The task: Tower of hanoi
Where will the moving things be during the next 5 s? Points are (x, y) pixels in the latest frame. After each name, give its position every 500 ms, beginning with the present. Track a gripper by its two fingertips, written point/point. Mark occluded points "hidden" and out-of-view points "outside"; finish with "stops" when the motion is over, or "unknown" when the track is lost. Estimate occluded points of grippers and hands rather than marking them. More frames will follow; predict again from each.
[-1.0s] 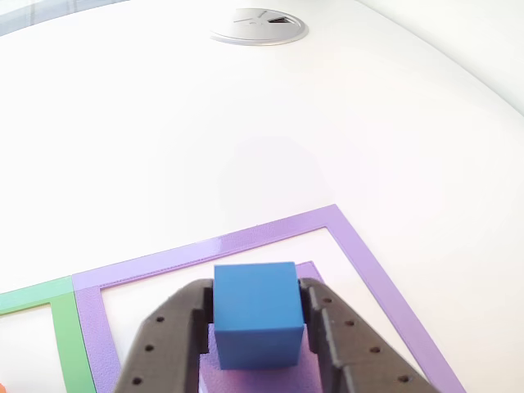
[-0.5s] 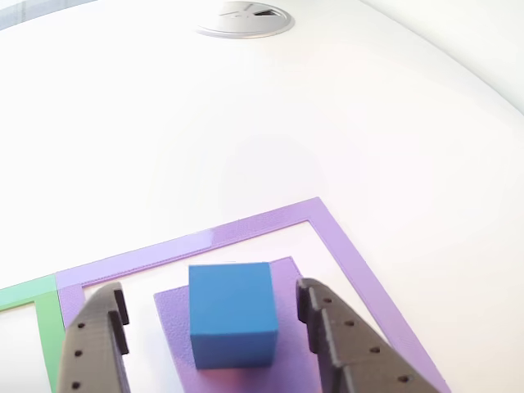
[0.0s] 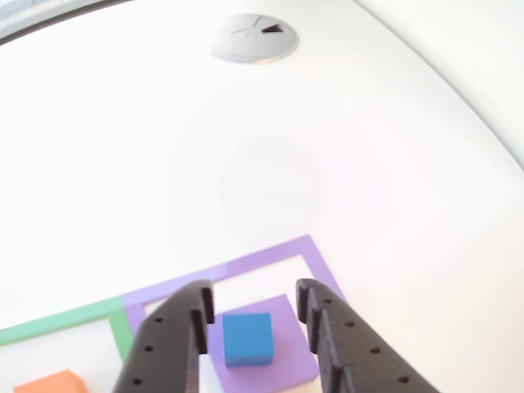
small blue cube: (248, 340) (337, 237) (420, 256) (478, 261) hidden hidden hidden hidden hidden hidden hidden
green cube: hidden (48, 298) (141, 256) (189, 220) (191, 307) (193, 344) (184, 339) (190, 328) (230, 313) (243, 309) (243, 309)
black robot gripper: (206, 285)/(303, 283) (256, 288)/(302, 284) (251, 287)/(302, 284) (225, 284)/(303, 283) (94, 293)/(303, 283) (44, 299)/(303, 283) (43, 300)/(303, 283) (73, 296)/(303, 283) (149, 286)/(305, 283) (174, 283)/(305, 283) (174, 283)/(305, 283)

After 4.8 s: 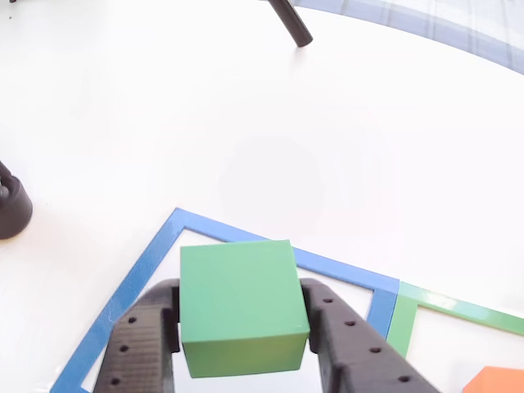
small blue cube: hidden hidden (440, 324) (396, 314) (445, 336) (510, 327) (520, 285) (521, 277) (480, 331) (397, 300) (294, 235)
green cube: (243, 309) (243, 309) (243, 309) (243, 309) (243, 309) (243, 309) (243, 309) (242, 312) (216, 370) (186, 339) (144, 281)
black robot gripper: (174, 283)/(305, 283) (174, 283)/(305, 283) (174, 283)/(305, 283) (174, 283)/(305, 283) (174, 283)/(305, 283) (174, 283)/(305, 283) (174, 283)/(305, 283) (172, 283)/(305, 283) (143, 285)/(304, 283) (207, 287)/(302, 283) (256, 287)/(303, 283)

